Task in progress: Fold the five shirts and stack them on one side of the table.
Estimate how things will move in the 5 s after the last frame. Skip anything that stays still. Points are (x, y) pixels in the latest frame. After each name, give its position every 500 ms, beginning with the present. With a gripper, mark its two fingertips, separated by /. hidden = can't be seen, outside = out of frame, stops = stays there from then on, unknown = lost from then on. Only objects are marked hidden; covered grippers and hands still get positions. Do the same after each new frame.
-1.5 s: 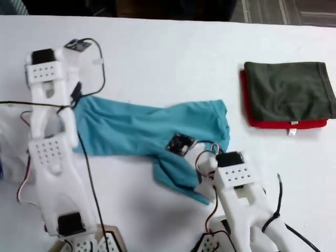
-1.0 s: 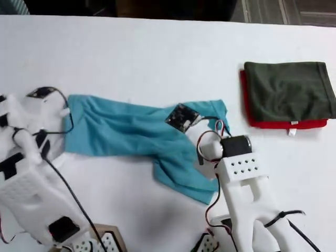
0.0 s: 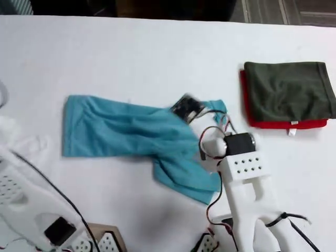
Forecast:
left gripper: outside outside outside (67, 133)/(60, 127) (71, 134)/(62, 128) (74, 135)/(64, 129) (78, 135)/(66, 131) (77, 137)/(68, 133) (77, 139)/(71, 136) (83, 134)/(76, 130) (79, 119)/(74, 117)
right gripper: (205, 166)/(213, 162) (210, 161)/(218, 158) (214, 156)/(223, 154) (219, 152)/(228, 150) (219, 152)/(228, 150) (219, 152)/(228, 150) (219, 152)/(227, 150) (219, 152)/(226, 151) stops

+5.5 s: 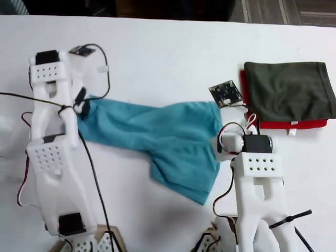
teal shirt: (155, 137) (154, 137) (152, 137) (152, 137) (152, 137) (149, 138) (149, 137) (148, 137) (146, 137) (142, 136) (140, 136)
left gripper: (83, 119)/(76, 115) (78, 104)/(66, 103) (71, 122)/(61, 118) (88, 97)/(75, 98) (103, 106)/(93, 106) (98, 96)/(93, 97) (92, 110)/(83, 107) (86, 126)/(76, 121) (78, 133)/(68, 128) (78, 120)/(66, 117) (88, 102)/(79, 102)
right gripper: (219, 153)/(225, 151) (219, 153)/(225, 151) (214, 142)/(223, 139) (191, 123)/(202, 119) (204, 133)/(209, 130) (204, 139)/(209, 137) (203, 133)/(211, 129) (198, 127)/(206, 124) (198, 125)/(205, 122) (188, 143)/(198, 138) (175, 174)/(183, 169)

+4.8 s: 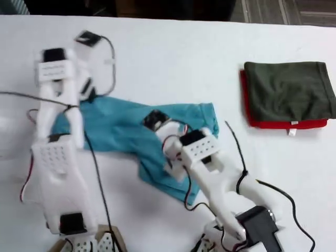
teal shirt: (142, 136) (138, 135) (135, 134) (132, 134) stops
left gripper: (91, 102)/(80, 103) (85, 101)/(77, 102) (76, 102)/(70, 102) (57, 111)/(51, 110) (55, 142)/(44, 136) (59, 146)/(51, 143) (52, 154)/(45, 148) (60, 142)/(52, 137) (68, 131)/(60, 127) (71, 127)/(63, 122) (71, 127)/(63, 122)
right gripper: (174, 172)/(183, 166) (176, 178)/(183, 173) (179, 181)/(185, 177) (185, 164)/(192, 160) (166, 146)/(176, 141) (173, 134)/(180, 131) (181, 125)/(187, 121) (169, 149)/(176, 144) (157, 174)/(164, 167) (154, 181)/(162, 174) (158, 177)/(165, 170)

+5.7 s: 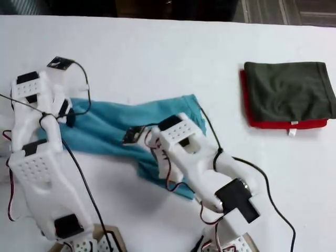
teal shirt: (131, 135) (131, 135) (131, 135) (131, 135) (129, 132) (124, 126) (122, 123) (122, 123) (122, 124) (121, 125) (120, 125)
left gripper: (71, 127)/(63, 122) (71, 127)/(63, 122) (71, 127)/(63, 122) (71, 127)/(63, 122) (71, 127)/(63, 122) (71, 127)/(63, 122) (71, 127)/(63, 122) (71, 127)/(63, 122) (73, 137)/(63, 131) (74, 147)/(62, 140) (66, 144)/(55, 137)
right gripper: (164, 172)/(171, 165) (154, 182)/(161, 175) (153, 185)/(159, 180) (154, 180)/(159, 176) (157, 161)/(162, 157) (162, 126)/(167, 123) (159, 109)/(165, 106) (150, 110)/(156, 107) (143, 114)/(149, 110) (137, 114)/(144, 110) (146, 102)/(155, 97)

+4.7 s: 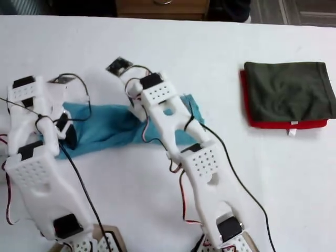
teal shirt: (120, 125) (120, 125) (120, 125) (120, 125) (120, 125) (120, 125) (120, 125) (120, 125) (126, 123) (141, 118) (159, 120)
left gripper: (73, 150)/(61, 143) (62, 138)/(50, 132) (52, 122)/(41, 119) (55, 126)/(44, 123) (60, 129)/(48, 125) (64, 131)/(53, 126) (64, 132)/(54, 128) (63, 132)/(56, 128) (69, 118)/(64, 116) (105, 100)/(100, 99) (167, 111)/(162, 108)
right gripper: (135, 114)/(143, 109) (153, 95)/(162, 90) (167, 83)/(176, 79) (173, 79)/(183, 75) (175, 80)/(184, 76) (176, 80)/(186, 76) (177, 80)/(186, 76) (183, 78)/(193, 75) (213, 91)/(224, 89) (239, 145)/(249, 146) (257, 189)/(267, 192)

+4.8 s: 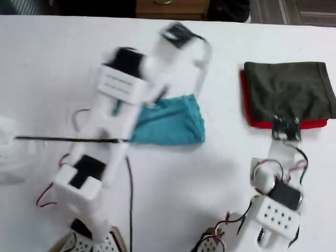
teal shirt: (155, 118) (164, 122) (161, 126) (161, 126) (161, 126) (161, 126) (162, 128) (164, 130) stops
left gripper: (153, 106)/(148, 103) (188, 119)/(184, 114) (184, 106)/(176, 106) (139, 134)/(132, 133) (95, 161)/(87, 160) (63, 179)/(55, 178) (84, 158)/(76, 157) (105, 137)/(96, 136) (121, 124)/(113, 122) (132, 123)/(124, 120) (119, 108)/(111, 106)
right gripper: (255, 184)/(265, 186) (259, 197)/(269, 201) (254, 195)/(264, 197) (211, 167)/(220, 167) (168, 139)/(177, 136) (139, 117)/(148, 113) (163, 123)/(171, 119) (187, 130)/(195, 126) (198, 135)/(206, 132) (190, 139)/(198, 135) (188, 143)/(197, 140)

